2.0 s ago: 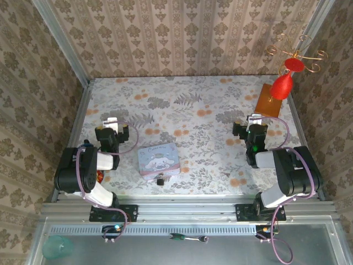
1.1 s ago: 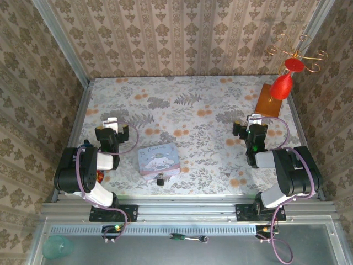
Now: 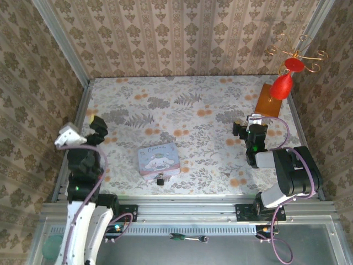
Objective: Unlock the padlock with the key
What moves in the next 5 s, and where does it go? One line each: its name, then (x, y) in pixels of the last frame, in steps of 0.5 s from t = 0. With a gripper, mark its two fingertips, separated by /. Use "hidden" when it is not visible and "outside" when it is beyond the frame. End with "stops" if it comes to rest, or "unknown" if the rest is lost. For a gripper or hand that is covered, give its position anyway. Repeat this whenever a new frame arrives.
robot's left gripper: (75, 128)/(93, 115) (120, 122)/(137, 120) (146, 133)/(164, 137) (142, 133)/(161, 138) (143, 133)/(162, 138) (143, 133)/(162, 138) (144, 133)/(163, 137) (144, 133)/(163, 137) (146, 133)/(164, 138) (158, 134)/(174, 142) (169, 139)/(178, 146)
robot's right gripper: (239, 122)/(259, 124) (238, 123)/(258, 124) (235, 110)/(255, 112) (235, 135)/(253, 143) (219, 160)/(238, 161) (225, 171)/(237, 173) (227, 175)/(233, 177) (226, 174)/(227, 174) (219, 163)/(219, 163) (198, 150)/(199, 151) (182, 142)/(182, 142)

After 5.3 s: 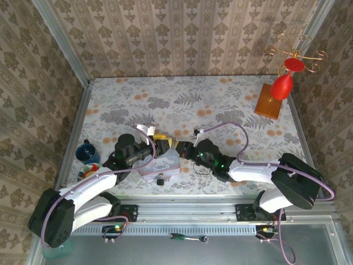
small silver key: hidden hidden hidden hidden hidden hidden (174, 142) (170, 141) (169, 141) (168, 141) (184, 141)
robot's left gripper: (166, 136)/(171, 139) (169, 137)/(171, 138) (169, 137)/(170, 137) (170, 136)/(170, 136) (171, 136)/(171, 136) (174, 137)/(174, 138) (171, 136)/(171, 137) (171, 136)/(171, 136) (171, 135)/(171, 136) (170, 135)/(171, 136) (163, 129)/(171, 133)
robot's right gripper: (176, 144)/(176, 144) (174, 143)/(174, 143) (173, 142)/(173, 142) (173, 142)/(174, 143) (185, 136)/(190, 137) (177, 138)/(180, 138) (178, 140)/(180, 140) (171, 141)/(173, 140) (171, 142)/(172, 141) (172, 142)/(172, 142) (188, 141)/(188, 141)

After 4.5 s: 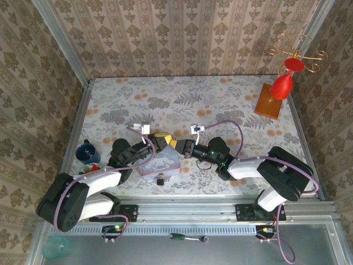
light blue cartoon tin box: (159, 161) (159, 161) (159, 161) (159, 161) (163, 154) (166, 142) (168, 135) (168, 134) (167, 133) stops
small black padlock: (161, 181) (161, 181) (161, 181) (161, 181) (164, 175) (170, 162) hidden hidden hidden hidden hidden
small silver key: (168, 141) (184, 141) hidden hidden (213, 143) (214, 142) (215, 142) (216, 141) (217, 141) (217, 141) (214, 143)
robot's left gripper: (170, 135)/(171, 136) (163, 128)/(171, 133) (145, 150)/(163, 155) (137, 173)/(157, 181) (141, 172)/(160, 175) (150, 156)/(167, 158) (152, 147)/(170, 150) (161, 150)/(177, 152) (164, 148)/(176, 149) (165, 148)/(174, 148) (168, 148)/(172, 148)
robot's right gripper: (172, 142)/(172, 142) (188, 141)/(188, 141) (212, 144)/(213, 143) (216, 149)/(217, 149) (216, 146)/(217, 146) stops

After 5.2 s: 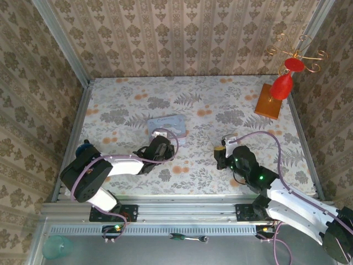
light blue cartoon tin box: (167, 131) (168, 131) (171, 130) (174, 129) (176, 129) (178, 129) stops
small black padlock: hidden hidden hidden (176, 147) (178, 145) (179, 144) (178, 143) (178, 142) stops
small silver key: (213, 145) (205, 153) (195, 155) (186, 156) (182, 153) (181, 150) (181, 149) (180, 148) stops
robot's left gripper: (169, 147)/(172, 147) (170, 148)/(172, 148) (174, 144)/(175, 144) (175, 144)/(176, 144) (177, 142)/(178, 142) (178, 142)/(179, 141) (177, 140)/(178, 140) stops
robot's right gripper: (215, 149)/(215, 149) (207, 157)/(207, 157) (197, 162)/(198, 162) (187, 161)/(188, 161) (183, 156)/(184, 156) (183, 155)/(183, 155) (183, 153)/(183, 153) (182, 153)/(182, 153) (183, 151)/(183, 152) stops

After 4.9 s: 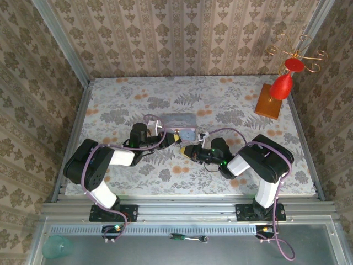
small black padlock: (178, 140) (178, 139) (178, 138) (179, 138) (179, 137) (179, 135) (181, 133) (182, 132) (183, 134) (180, 136) (180, 139)
small silver key: (180, 146) (181, 145) (182, 144) (182, 144) (183, 142) (182, 140) (183, 138) (184, 137) (188, 137) (185, 139) (184, 141)
robot's left gripper: (178, 138)/(178, 138) (178, 137)/(178, 137) (178, 136)/(178, 136) (178, 136)/(179, 135) (179, 135)/(179, 135) (178, 133)/(179, 133) (179, 131)/(180, 131) (182, 131)/(182, 131) (182, 132)/(182, 132) (180, 134)/(181, 134) (179, 137)/(180, 136)
robot's right gripper: (182, 150)/(182, 150) (183, 149)/(183, 149) (184, 147)/(184, 147) (184, 147)/(184, 147) (185, 145)/(185, 145) (184, 143)/(184, 143) (184, 141)/(184, 141) (185, 140)/(186, 141) (192, 136)/(192, 137) (188, 138)/(188, 139) (184, 140)/(184, 140)

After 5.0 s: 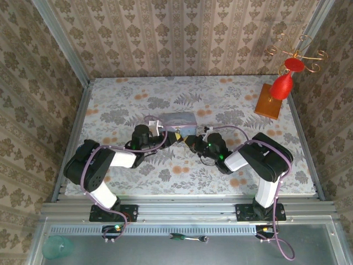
small black padlock: (180, 139) (177, 143) (174, 148) (170, 147) (170, 146) (170, 146) (170, 146) (170, 146) hidden hidden hidden
small silver key: (184, 141) (187, 154) (189, 161) hidden hidden hidden hidden hidden hidden hidden hidden
robot's left gripper: (179, 137)/(180, 136) (177, 139)/(178, 139) (173, 145)/(174, 145) (169, 144)/(171, 144) (165, 145)/(170, 143) (164, 143)/(170, 142) (164, 142)/(170, 141) (167, 138)/(172, 138) (181, 140)/(183, 142) stops
robot's right gripper: (184, 140)/(184, 140) (184, 141)/(185, 141) (188, 150)/(193, 149) (185, 159)/(191, 156) (184, 162)/(191, 156) (187, 161)/(190, 159) (186, 161)/(187, 161) (191, 145)/(192, 145) (188, 137)/(188, 137) (187, 134)/(187, 135) (184, 136)/(184, 136)

